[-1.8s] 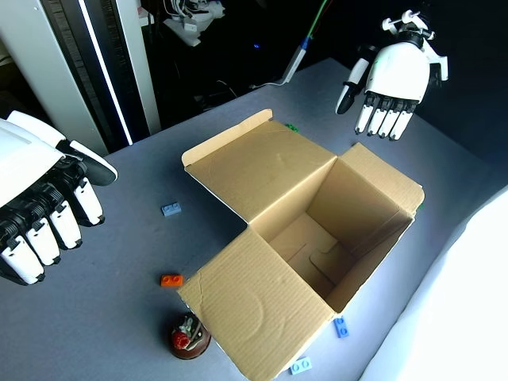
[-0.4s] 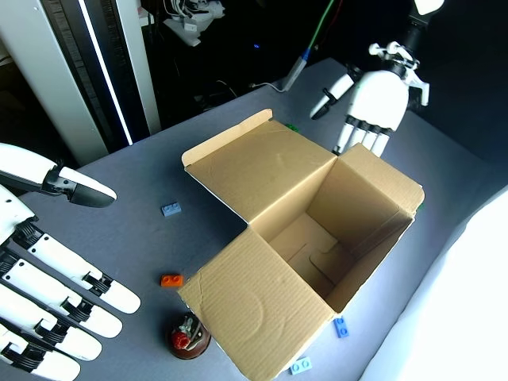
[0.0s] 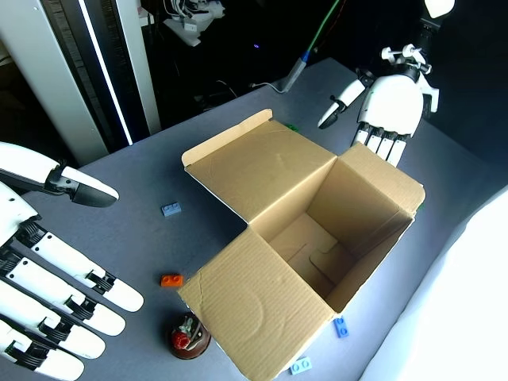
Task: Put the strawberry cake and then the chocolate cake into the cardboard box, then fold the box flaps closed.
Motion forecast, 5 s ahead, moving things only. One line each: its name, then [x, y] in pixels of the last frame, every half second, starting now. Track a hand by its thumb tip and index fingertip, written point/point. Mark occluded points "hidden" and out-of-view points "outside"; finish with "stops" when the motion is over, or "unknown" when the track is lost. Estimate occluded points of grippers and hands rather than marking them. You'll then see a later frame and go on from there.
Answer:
strawberry cake: hidden hidden hidden hidden hidden hidden hidden hidden [405, 150] [420, 137] [416, 125]
left robot hand: [116, 198]/[141, 304] [114, 201]/[140, 305] [113, 202]/[140, 305] [113, 202]/[141, 304] [115, 208]/[141, 309] [118, 216]/[139, 317] [120, 225]/[138, 325] [122, 231]/[138, 336] [124, 233]/[138, 342] stops
right robot hand: [321, 127]/[349, 163] [319, 141]/[345, 176] [329, 156]/[345, 186] [339, 166]/[346, 191] [345, 169]/[348, 191] [350, 171]/[351, 190] [355, 173]/[354, 189] [372, 161]/[374, 179] [394, 145]/[399, 168] [408, 132]/[410, 156] [402, 119]/[400, 143]

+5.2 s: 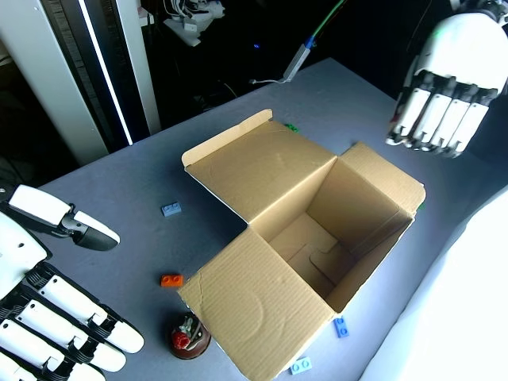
strawberry cake: [410, 123] [375, 151] [368, 175] [339, 223] [312, 258] [301, 262] stops
chocolate cake: [190, 337] [190, 337] [190, 337] [190, 337] [190, 337] [190, 337] [190, 337] [190, 336] [187, 335] [171, 332] [155, 330]
left robot hand: [118, 241]/[141, 345] [105, 254]/[142, 344] [107, 253]/[142, 345] [118, 261]/[148, 362] [134, 265]/[170, 366] [162, 289]/[197, 378] [183, 291]/[221, 370] [182, 295]/[229, 367] [178, 301]/[220, 369] [163, 309]/[196, 370] [148, 316]/[173, 371]
right robot hand: [396, 117]/[391, 141] [365, 141]/[352, 165] [355, 160]/[333, 192] [337, 172]/[312, 229] [328, 166]/[317, 241] [343, 154]/[366, 233] [373, 126]/[406, 192] [379, 104]/[409, 161] [358, 107]/[380, 156] [349, 113]/[371, 154] [340, 118]/[363, 152]

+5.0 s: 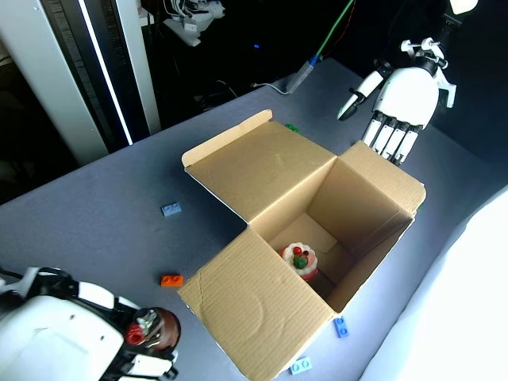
strawberry cake: [299, 261] [299, 261] [299, 261] hidden hidden [299, 261] hidden hidden [288, 271] stops
chocolate cake: [155, 330] [141, 360] [247, 268] [323, 222] [338, 217] hidden hidden [314, 233] stops
left robot hand: [148, 316]/[173, 371] [139, 337]/[163, 379] [228, 248]/[287, 317] [306, 205]/[364, 229] [319, 196]/[380, 219] [306, 181]/[413, 217] [299, 178]/[401, 213] [283, 179]/[388, 251] [207, 232]/[278, 337] [156, 269]/[198, 367] [148, 270]/[183, 344]
right robot hand: [340, 118]/[363, 152] [334, 120]/[352, 154] [330, 120]/[346, 156] [329, 122]/[345, 157] [330, 122]/[345, 157] [330, 123]/[346, 157] [337, 124]/[360, 155] [353, 121]/[383, 152] [357, 117]/[388, 156] [342, 116]/[366, 165] [321, 119]/[336, 173]

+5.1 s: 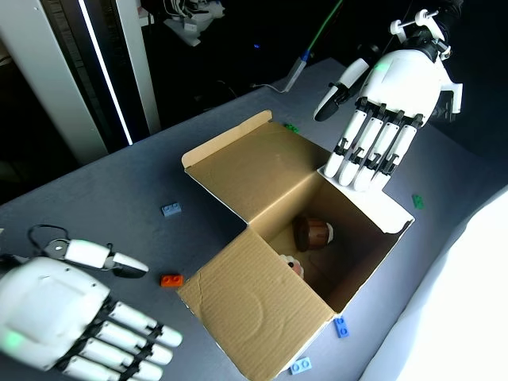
cardboard box: [298, 238] [297, 238] [302, 230] [306, 223] [306, 223] [306, 223] [308, 222] [312, 221] [315, 220] [324, 228] [329, 239]
left robot hand: [146, 271]/[179, 340] [190, 244]/[218, 329] [221, 199]/[273, 271] [237, 172]/[305, 234] [234, 179]/[298, 245] [231, 186]/[291, 256] [211, 188]/[267, 263] [180, 187]/[232, 268] [150, 186]/[197, 273] [133, 190]/[177, 281] [133, 189]/[179, 279]
right robot hand: [317, 119]/[329, 175] [305, 127]/[316, 183] [307, 130]/[318, 185] [313, 128]/[323, 182] [318, 123]/[327, 172] [324, 119]/[332, 163] [318, 108]/[326, 147] [303, 95]/[312, 128] [289, 81]/[298, 109] [299, 78]/[307, 127] [317, 106]/[339, 163]

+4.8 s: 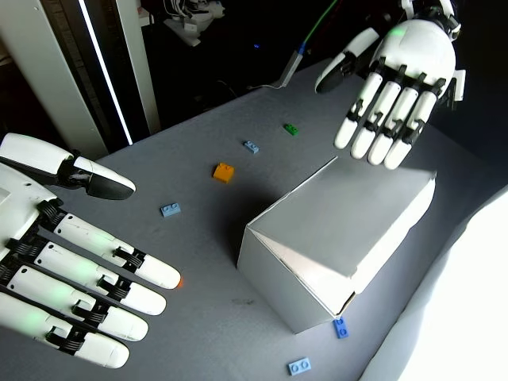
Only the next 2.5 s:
left robot hand: [133, 190]/[178, 281] [134, 188]/[180, 275] [134, 188]/[180, 275] [134, 187]/[177, 273] [135, 184]/[158, 265] [133, 191]/[124, 244]
right robot hand: [318, 90]/[340, 146] [316, 130]/[338, 189] [321, 131]/[343, 189] [333, 129]/[356, 186] [366, 118]/[391, 164] [360, 104]/[371, 121]

